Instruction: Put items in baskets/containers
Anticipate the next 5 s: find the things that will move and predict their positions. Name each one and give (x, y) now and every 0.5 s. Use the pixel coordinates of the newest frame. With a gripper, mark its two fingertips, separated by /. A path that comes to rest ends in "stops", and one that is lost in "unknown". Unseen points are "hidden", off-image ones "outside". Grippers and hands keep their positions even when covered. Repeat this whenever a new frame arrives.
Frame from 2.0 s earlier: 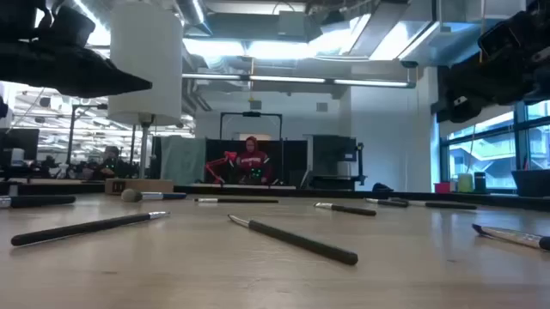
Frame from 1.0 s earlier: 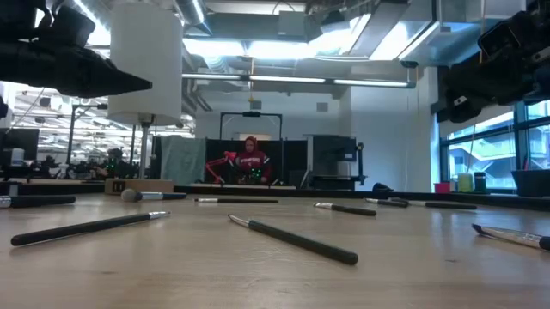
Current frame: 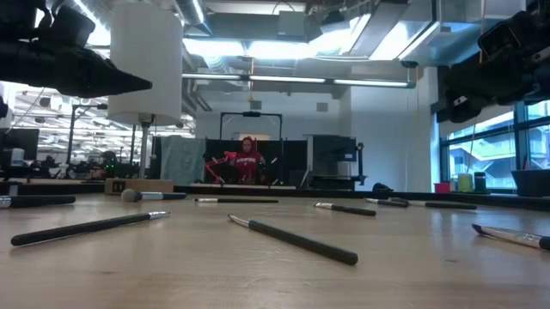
robot's left gripper: (153, 87)/(151, 87) (153, 87)/(151, 87) (153, 87)/(151, 87) (153, 87)/(151, 87) (153, 86)/(151, 89) (152, 51)/(153, 50) (149, 40)/(151, 37) (148, 26)/(145, 18) (138, 84)/(125, 66) (149, 121)/(154, 111) (145, 144)/(150, 138)
robot's right gripper: (447, 77)/(446, 78) (447, 77)/(446, 78) (447, 77)/(446, 78) (447, 77)/(446, 78) (428, 84)/(427, 85) (433, 81)/(433, 82) (417, 111)/(417, 112) (388, 88)/(388, 89) (343, 85)/(343, 86) (327, 155)/(334, 158) (303, 180)/(316, 185)

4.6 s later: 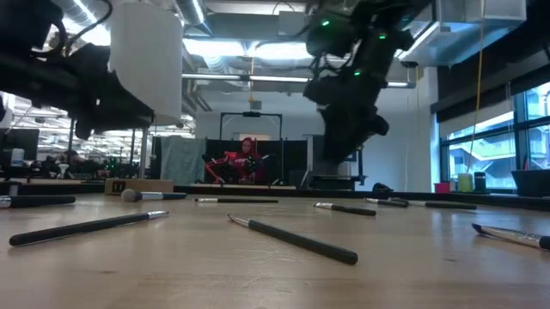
slim black makeup brush: (345, 209) (352, 209) (359, 209) (366, 210) (370, 210) (372, 210) (404, 169) (455, 100) (491, 104) hidden hidden
robot's left gripper: (149, 127)/(153, 118) (142, 150)/(148, 144) (145, 139)/(152, 138) (154, 125)/(160, 123) (161, 108)/(167, 102) (164, 107)/(169, 100) (166, 110)/(167, 100) (165, 111)/(169, 108) (163, 113)/(169, 111) (161, 120)/(167, 119) (158, 120)/(165, 120)
robot's right gripper: (325, 161)/(334, 164) (312, 174)/(323, 175) (325, 189)/(336, 188) (340, 214)/(351, 212) (363, 217)/(371, 215) (362, 219)/(363, 219) (336, 155)/(337, 155) (435, 86)/(435, 87) (484, 105)/(484, 107) (524, 92)/(522, 95) outside/(548, 120)

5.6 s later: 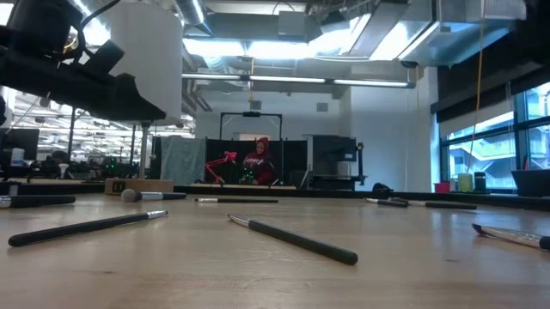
angled black makeup brush: (518, 238) (518, 238) (518, 238) (518, 238) (518, 238) (518, 238) (495, 207) (467, 170) (481, 90) (514, 66) hidden
robot's left gripper: (160, 116)/(166, 115) (172, 66)/(179, 62) (180, 28)/(186, 24) (182, 16)/(187, 12) outside outside (183, 4)/outside (183, 5)/(187, 1) (184, 10)/(188, 8) stops
robot's right gripper: (503, 52)/(496, 63) (455, 90)/(463, 102) (423, 127)/(435, 137) (460, 190)/(476, 194) (507, 207)/(533, 208) (517, 234)/(529, 232) (531, 259)/(535, 259) (418, 199)/(420, 199) (460, 53)/(461, 54) (497, 54)/(498, 55) (530, 92)/(530, 93)

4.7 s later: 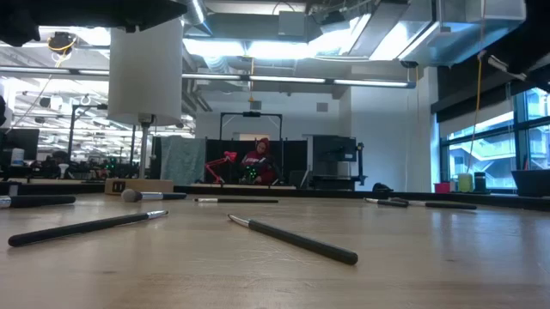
robot's left gripper: (184, 12)/(189, 9) (184, 12)/(188, 9) (184, 11)/(188, 8) (183, 9)/(188, 6) (180, 0)/outside outside (192, 45)/(197, 42) (187, 105)/(194, 105) (75, 179)/(80, 175) (52, 144)/(45, 133) outside
robot's right gripper: (516, 72)/(517, 73) (534, 96)/(535, 96) outside (497, 45)/(506, 52) (523, 56)/(533, 62) (377, 118)/(381, 121) (266, 100)/(268, 102) (284, 117)/(287, 117) (281, 154)/(283, 155) (287, 159)/(289, 160) (288, 158)/(289, 159)

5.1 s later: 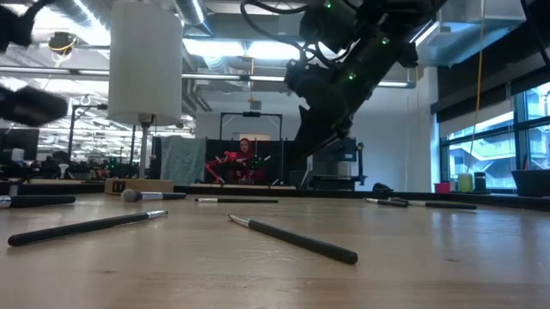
fine-tipped black makeup brush: hidden hidden hidden (127, 123) (173, 128) (199, 125) (210, 138) (275, 138) (404, 108) (507, 83) hidden
robot's left gripper: outside outside outside (133, 127)/(130, 129) (179, 121)/(176, 123) (198, 118)/(196, 120) (203, 119)/(200, 121) (213, 115)/(205, 124) (233, 115)/(233, 122) (240, 109)/(241, 116) (242, 114)/(243, 120)
robot's right gripper: (287, 158)/(289, 159) (289, 160)/(291, 160) (294, 165)/(297, 166) (223, 141)/(224, 149) (200, 116)/(205, 137) (194, 107)/(197, 126) (199, 121)/(199, 124) (271, 119)/(272, 121) (421, 52)/(420, 53) (510, 86)/(507, 87) outside

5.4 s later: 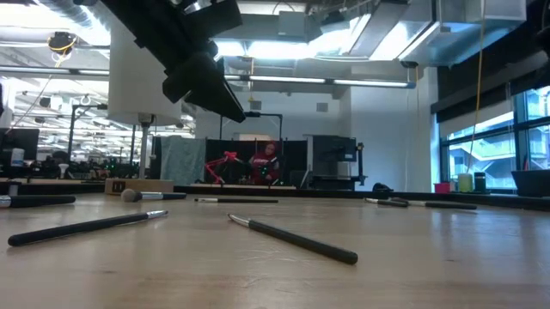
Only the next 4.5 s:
light-tipped black makeup brush: (386, 203) (386, 203) (386, 203) (386, 203) (389, 203) (394, 197) (427, 138) (453, 128) (428, 188) (391, 216)
robot's left gripper: (242, 114)/(243, 121) (246, 117)/(250, 122) (246, 118)/(250, 123) (246, 120)/(250, 125) (244, 121)/(248, 126) (243, 122)/(247, 127) (222, 142)/(226, 148) (225, 143)/(229, 149) (229, 141)/(235, 147) (248, 128)/(254, 132)
robot's right gripper: (540, 81)/(530, 84) (432, 94)/(438, 96) (378, 145)/(384, 146) (370, 187)/(375, 186) (374, 207)/(379, 205) (372, 208)/(373, 208) (384, 112)/(384, 113) (461, 69)/(460, 70) (449, 65)/(448, 66) (413, 145)/(417, 151)

